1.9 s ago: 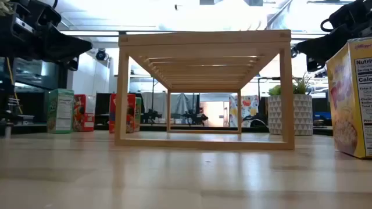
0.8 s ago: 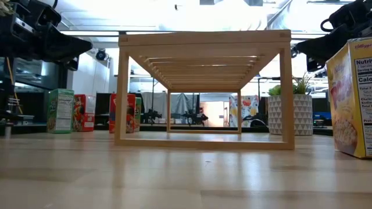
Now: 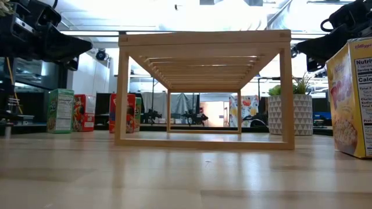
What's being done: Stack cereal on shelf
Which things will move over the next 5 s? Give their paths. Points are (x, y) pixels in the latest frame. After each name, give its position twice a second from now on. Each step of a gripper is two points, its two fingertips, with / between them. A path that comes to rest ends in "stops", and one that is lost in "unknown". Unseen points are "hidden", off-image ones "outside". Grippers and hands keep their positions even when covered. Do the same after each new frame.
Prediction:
robot's right gripper: (298, 48)/(298, 48) (298, 48)/(298, 48) (298, 48)/(298, 48) (298, 48)/(298, 48) (298, 48)/(298, 48) (298, 48)/(298, 48) outside outside outside outside outside

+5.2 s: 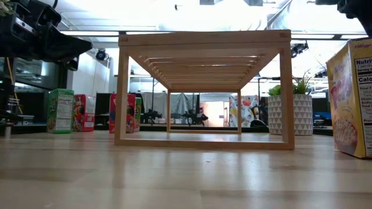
robot's right gripper: outside outside outside outside outside (231, 41)/(238, 43) (227, 50)/(234, 51) (226, 49)/(233, 51) (226, 49)/(234, 51) (222, 48)/(235, 51) (222, 45)/(236, 49)

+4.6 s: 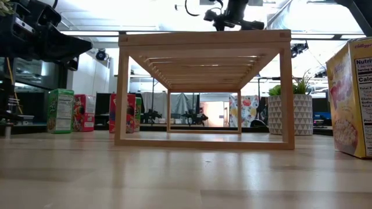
robot's left gripper: (92, 46)/(92, 46) (92, 46)/(92, 46) (92, 46)/(92, 46) (92, 46)/(92, 46) (92, 46)/(92, 46) outside (118, 23)/(122, 14) (116, 77)/(125, 70) (117, 85)/(125, 82) (119, 96)/(125, 96) (122, 90)/(127, 89)
robot's right gripper: (221, 48)/(234, 51) (224, 43)/(237, 47) (225, 33)/(238, 39) outside/(239, 9) outside/(309, 10) (281, 2)/(292, 16) (282, 1)/(289, 16) outside/(291, 14) (281, 2)/(288, 16) (280, 2)/(287, 16) (277, 7)/(285, 21)

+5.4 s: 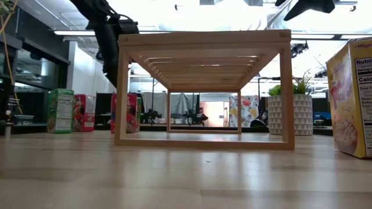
red Froot Loops cereal box: (124, 113) (124, 113) (124, 111) (128, 91) (154, 20) (210, 4) (222, 22) (221, 38) stops
robot's left gripper: (122, 92)/(126, 92) (120, 101)/(124, 101) (116, 106)/(119, 106) (118, 89)/(120, 89) (143, 7)/(145, 1) outside (211, 32)/(212, 29) (211, 34)/(213, 31) (213, 20)/(217, 15) outside (182, 18)/(182, 18)
robot's right gripper: (277, 8)/(285, 21) (277, 7)/(285, 21) (277, 7)/(285, 21) (277, 7)/(285, 21) (276, 8)/(284, 20) (273, 5)/(281, 18) outside/(267, 6) outside/(266, 5) outside/(266, 5) (250, 2)/(258, 14) (262, 33)/(262, 34)

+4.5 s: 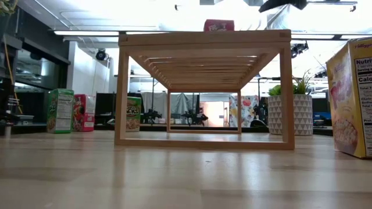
robot's left gripper: outside (182, 18)/(182, 18) (198, 34)/(198, 34) (205, 39)/(205, 39) (205, 44)/(205, 44) (205, 42)/(205, 42) (181, 40)/(181, 40) (201, 35)/(201, 35) (208, 57)/(208, 57) (210, 54)/(210, 54) (212, 49)/(212, 49)
robot's right gripper: (250, 2)/(258, 14) (262, 33)/(262, 34) (244, 43)/(244, 43) (235, 36)/(235, 36) (235, 33)/(235, 33) (229, 23)/(229, 23) (237, 10)/(237, 10) (235, 36)/(235, 36) (231, 39)/(231, 39) (235, 36)/(235, 36) (243, 37)/(243, 37)

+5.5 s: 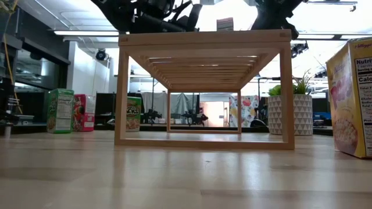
green cereal box: (60, 111) (60, 111) (60, 111) (60, 111) (60, 111) (60, 111) (60, 111) (61, 111) (61, 111) (60, 111) (70, 103)
robot's left gripper: (217, 51)/(217, 51) (219, 50)/(219, 50) (188, 48)/(188, 48) (135, 38)/(137, 35) (82, 72)/(93, 69) (61, 65)/(84, 63) (56, 88)/(81, 84) (53, 96)/(79, 91) (52, 100)/(78, 97) (54, 102)/(75, 99) (66, 94)/(77, 92)
robot's right gripper: (248, 40)/(248, 40) (248, 40)/(248, 40) (261, 35)/(261, 35) (260, 28)/(260, 28) stops

